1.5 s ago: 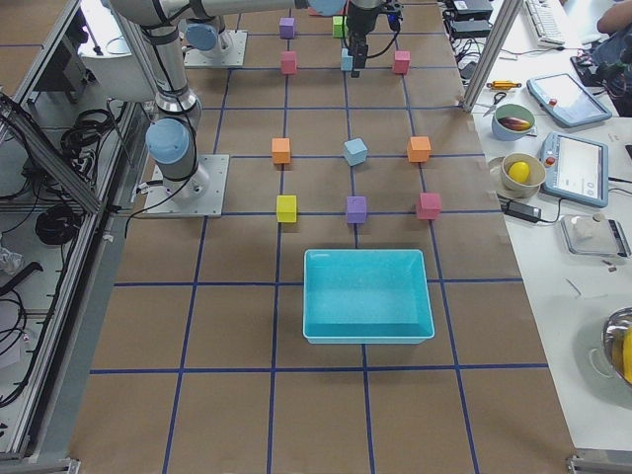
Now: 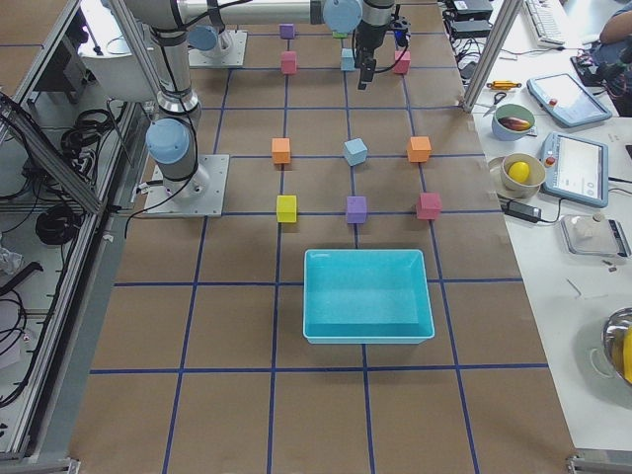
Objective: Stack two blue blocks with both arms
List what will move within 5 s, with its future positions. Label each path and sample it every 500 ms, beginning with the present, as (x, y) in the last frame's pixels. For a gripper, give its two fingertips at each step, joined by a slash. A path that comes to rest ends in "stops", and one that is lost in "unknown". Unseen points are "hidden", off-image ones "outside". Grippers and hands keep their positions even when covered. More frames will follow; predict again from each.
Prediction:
light blue block: (355, 151) (355, 151) (355, 151) (355, 151) (355, 151) (355, 152) (347, 143) (332, 123) (311, 111) (303, 105) (301, 102)
right gripper: (362, 89)/(357, 67) (366, 107)/(358, 86) (370, 125)/(358, 104) (366, 144)/(354, 126) (363, 156)/(352, 141) (359, 159)/(352, 144) (349, 150)/(346, 136) (332, 129)/(333, 116) (309, 117)/(313, 104) (301, 111)/(305, 99) (299, 108)/(302, 96)
left gripper: outside outside outside outside (353, 48)/(353, 31) (353, 55)/(353, 38) (352, 61)/(352, 44) (352, 64)/(352, 48) (352, 64)/(352, 51) (353, 62)/(353, 50) (354, 59)/(354, 48)

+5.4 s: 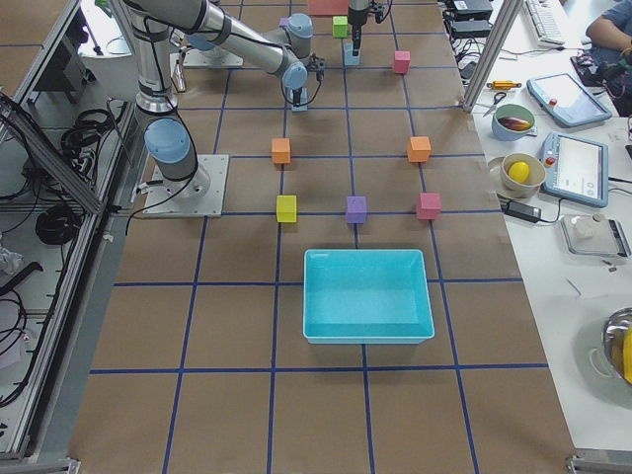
light blue block: (352, 54) (340, 57) (329, 59) (319, 63) (310, 72) (303, 79) (298, 82) stops
right gripper: (297, 106)/(300, 93) (315, 105)/(318, 89) (334, 104)/(335, 84) (346, 102)/(347, 81) (342, 101)/(343, 79) (337, 99)/(338, 77) (333, 95)/(334, 73) stops
left gripper: (355, 56)/(355, 45) (344, 59)/(344, 48) (333, 61)/(333, 50) (323, 65)/(323, 54) (314, 75)/(314, 63) (306, 82)/(306, 70) (302, 85)/(302, 73) (303, 87)/(303, 73) (303, 89)/(303, 73) (303, 91)/(303, 73) outside

